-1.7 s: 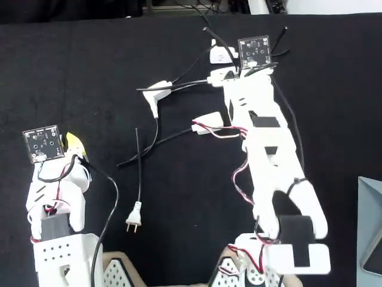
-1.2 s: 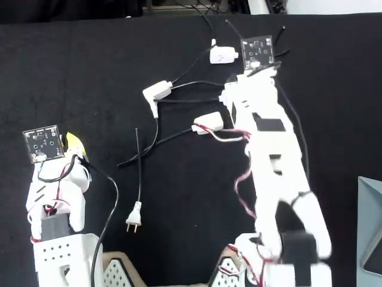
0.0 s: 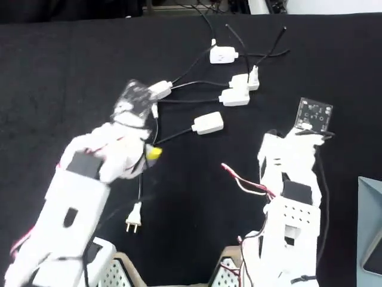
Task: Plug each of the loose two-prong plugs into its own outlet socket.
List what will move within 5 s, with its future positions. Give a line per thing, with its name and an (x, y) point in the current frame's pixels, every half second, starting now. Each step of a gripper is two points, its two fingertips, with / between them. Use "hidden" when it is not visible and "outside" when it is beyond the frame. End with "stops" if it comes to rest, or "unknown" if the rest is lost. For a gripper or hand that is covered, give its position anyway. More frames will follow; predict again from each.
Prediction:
white socket with black cord: (208, 123) (208, 123) (208, 123) (208, 123) (208, 123) (208, 123) (208, 123) (204, 129) (199, 138) (193, 147) (173, 159)
white plug with black cord: (135, 216) (135, 216) (135, 216) (135, 216) (135, 216) (135, 216) (135, 216) (134, 219) (134, 224) (133, 230) (129, 234)
left gripper: (152, 141)/(162, 150) (177, 134)/(189, 148) (183, 133)/(197, 148) (178, 133)/(192, 147) (168, 137)/(180, 151) (183, 129)/(195, 143) (198, 120)/(209, 135) (201, 122)/(212, 136) (195, 130)/(207, 142) (190, 138)/(203, 148) (171, 151)/(185, 161)

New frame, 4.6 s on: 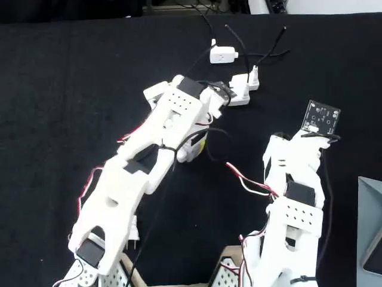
white socket with black cord: (192, 149) (168, 161) (159, 167) stops
white plug with black cord: (133, 231) (128, 235) (127, 238) (127, 239) (127, 239) (127, 239) (127, 239) hidden hidden hidden hidden
left gripper: (189, 139)/(202, 149) (166, 153)/(180, 164) (155, 160)/(169, 172) (132, 160)/(146, 170) (81, 156)/(95, 161) (47, 165)/(60, 166) (33, 176)/(45, 176) stops
right gripper: (277, 133)/(286, 135) (277, 133)/(286, 135) (277, 133)/(286, 135) (265, 137)/(275, 137) (235, 147)/(246, 145) (175, 186)/(185, 177) (123, 230)/(133, 214) (120, 240)/(132, 225) (121, 242)/(132, 231) (124, 234)/(132, 225) (148, 206)/(156, 199)

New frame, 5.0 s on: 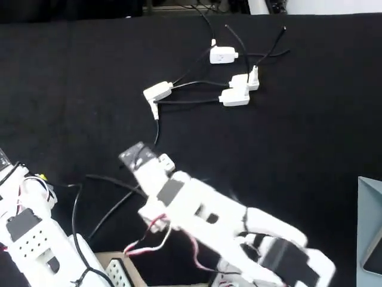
white plug with black cord: hidden hidden hidden hidden hidden hidden hidden (160, 147) (149, 162) (151, 167) hidden
left gripper: (33, 178)/(46, 178) (33, 178)/(46, 178) (33, 178)/(46, 178) (33, 178)/(46, 178) (33, 178)/(46, 178) (38, 167)/(53, 167) (44, 153)/(62, 154) (70, 133)/(91, 135) (112, 116)/(133, 120) (131, 124)/(149, 128) (129, 132)/(147, 136)
right gripper: (148, 206)/(156, 199) (202, 182)/(211, 178) (209, 191)/(218, 185) (210, 191)/(219, 186) (211, 192)/(219, 186) (194, 174)/(204, 168) (174, 152)/(184, 145) (152, 147)/(163, 139) (140, 162)/(150, 154) (144, 167)/(154, 159) (148, 164)/(158, 157)

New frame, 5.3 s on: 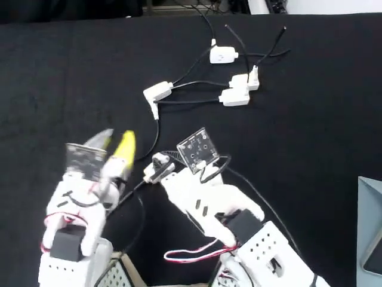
white socket with black cord: (159, 169) (159, 169) (159, 169) (159, 169) (157, 171) (157, 171) (157, 171) (180, 137) (196, 104) (203, 101) (202, 105)
white plug with black cord: (161, 160) (167, 157) (167, 158) (170, 154) (165, 159) (165, 162) (164, 162) (190, 130) (207, 98) (211, 91) hidden
left gripper: (113, 129)/(131, 131) (64, 127)/(81, 121) stops
right gripper: (153, 158)/(162, 152) (161, 157)/(171, 151) (161, 158)/(170, 152) (164, 155)/(174, 149) (160, 160)/(169, 154) (159, 162)/(169, 156) (158, 163)/(167, 157) (184, 130)/(194, 126) (201, 98)/(212, 95) (205, 97)/(216, 94) (207, 112)/(217, 108)

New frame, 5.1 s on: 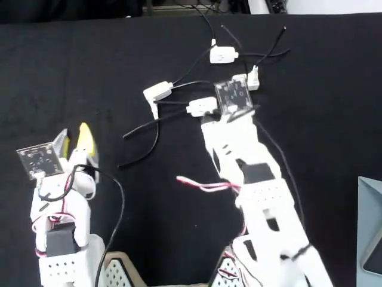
white socket with black cord: (202, 106) (202, 113) (202, 119) (202, 126) (203, 132) (203, 130) (202, 128) (203, 132) stops
white plug with black cord: hidden (213, 121) (213, 131) (213, 141) (213, 148) (215, 144) (215, 141) (214, 148) stops
left gripper: (67, 129)/(84, 123) (112, 138)/(116, 138) (115, 149)/(118, 148) (85, 158)/(89, 157) (91, 172)/(96, 171) (91, 172)/(96, 171) (91, 172)/(96, 171) (91, 172)/(96, 171) (93, 175)/(98, 174) (96, 181)/(101, 181) (98, 188)/(103, 188)
right gripper: (207, 115)/(217, 111) (213, 136)/(219, 134) (215, 157)/(220, 156) (218, 178)/(223, 176) (221, 187)/(226, 185) (221, 188)/(231, 184) (220, 162)/(226, 161) (214, 173)/(222, 172) (220, 187)/(227, 185) (225, 192)/(230, 191) (227, 194)/(232, 193)

